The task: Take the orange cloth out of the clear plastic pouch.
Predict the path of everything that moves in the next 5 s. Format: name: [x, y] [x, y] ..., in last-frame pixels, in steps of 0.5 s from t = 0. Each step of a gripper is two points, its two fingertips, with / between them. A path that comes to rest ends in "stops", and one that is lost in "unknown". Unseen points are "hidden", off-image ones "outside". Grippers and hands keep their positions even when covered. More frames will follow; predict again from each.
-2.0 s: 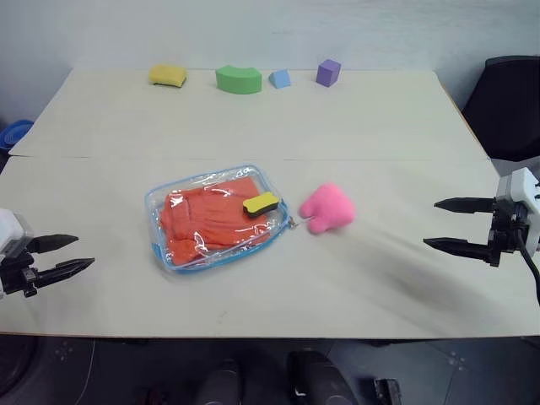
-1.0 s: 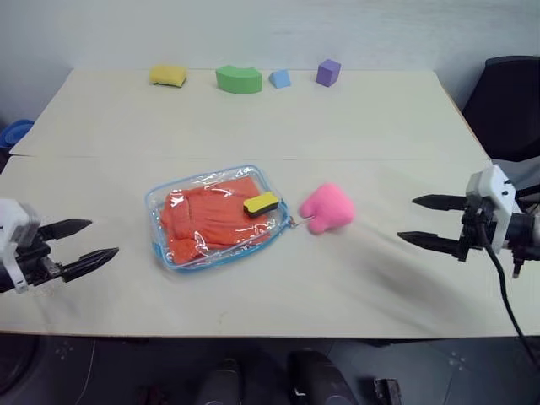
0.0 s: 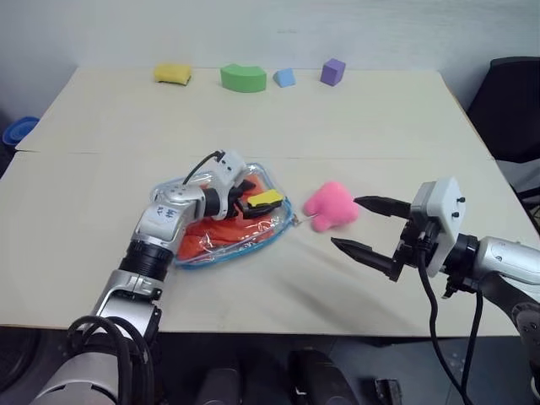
yellow and black sponge eraser: [265, 201] [262, 199] [96, 216] [60, 229] hidden [55, 234] [57, 233] [59, 232] hidden hidden hidden
clear plastic pouch with blue trim: [221, 216] [225, 215] [231, 214] [227, 215] [220, 216] [221, 216] [225, 214] [229, 212] stops
orange cloth: [217, 216] [221, 215] [226, 214] [222, 215] [216, 216] [218, 216] [222, 214] [226, 212] stops
pink plush keychain: [332, 206] [335, 207] [340, 208] [337, 208] [330, 206] [328, 208] [325, 213] [323, 217] [323, 217] [321, 218] [310, 223]
left gripper: [256, 185]/[280, 203] [262, 192]/[279, 201] [96, 211]/[111, 210] [65, 204]/[70, 213] [172, 219]/[182, 253] [204, 231]/[210, 262] [201, 237]/[206, 254] [199, 242]/[202, 246] [201, 226]/[205, 237] [198, 209]/[204, 229] [202, 203]/[210, 226]
right gripper: [354, 200]/[331, 240] [343, 201]/[322, 241] [319, 207]/[309, 251] [325, 207]/[316, 250] [336, 215]/[328, 258] [341, 223]/[333, 266] [344, 229]/[338, 275] [347, 236]/[343, 283] [343, 227]/[339, 258] [339, 215]/[334, 227] [327, 216]/[323, 221]

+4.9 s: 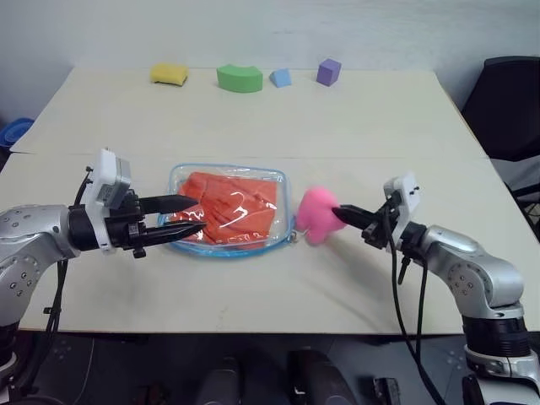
clear plastic pouch with blue trim: [228, 210] [232, 209] [231, 210] [229, 211] [228, 209] [230, 206] [253, 201] [265, 208] [270, 212] [272, 213] [280, 211]
orange cloth: [224, 210] [228, 209] [227, 210] [225, 211] [225, 209] [227, 206] [251, 201] [261, 207] [264, 211] [266, 213] [274, 211]
pink plush keychain: [321, 214] [278, 252] [277, 261] [278, 264] [279, 266] [261, 260] [192, 243] [133, 218] [150, 236] [159, 248] [169, 246]
left gripper: [199, 202]/[207, 224] [217, 212]/[224, 236] [248, 237]/[249, 262] [262, 248]/[262, 268] [260, 256]/[261, 267] [243, 260]/[243, 265] [175, 252]/[175, 257] [122, 222]/[123, 229] [173, 214]/[175, 237] [226, 238]/[225, 266] [245, 231]/[246, 244]
right gripper: [336, 206]/[332, 209] [297, 247]/[296, 260] [289, 244]/[290, 284] [300, 218]/[304, 264] [291, 208]/[299, 239] [285, 221]/[288, 225] [313, 217]/[315, 221] [330, 225]/[332, 233] [338, 237]/[339, 266] [339, 246]/[336, 287] [335, 250]/[331, 290]

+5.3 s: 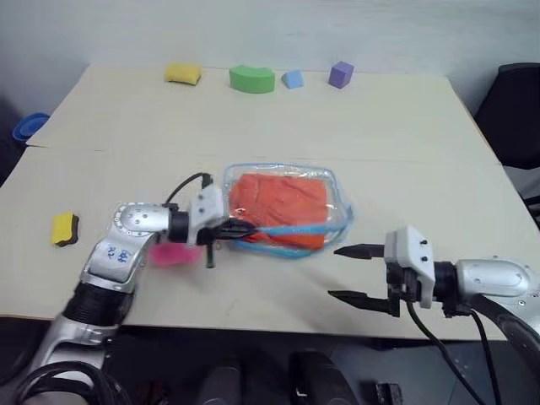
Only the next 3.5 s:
clear plastic pouch with blue trim: [285, 209] [292, 207] [293, 207] [295, 206] [298, 208] [297, 205] [282, 211] [279, 221]
orange cloth: [279, 209] [290, 207] [290, 207] [290, 206] [301, 217] [341, 249] [400, 242] [403, 215]
pink plush keychain: [175, 244] [206, 242] [209, 242] [213, 243] [216, 243] [217, 244] [203, 263] [192, 280]
left gripper: [256, 226]/[258, 230] [275, 219]/[276, 223] [281, 218]/[281, 222] [283, 213]/[284, 218] [283, 210]/[284, 214] [275, 208]/[275, 211] [255, 235]/[256, 238] [246, 234]/[249, 248]
right gripper: [333, 252]/[327, 292] [297, 226]/[289, 244] [291, 218]/[278, 241] [290, 210]/[278, 232] [294, 234]/[293, 241] [341, 274]/[344, 279] [413, 262]/[414, 266] [410, 232]/[396, 245]

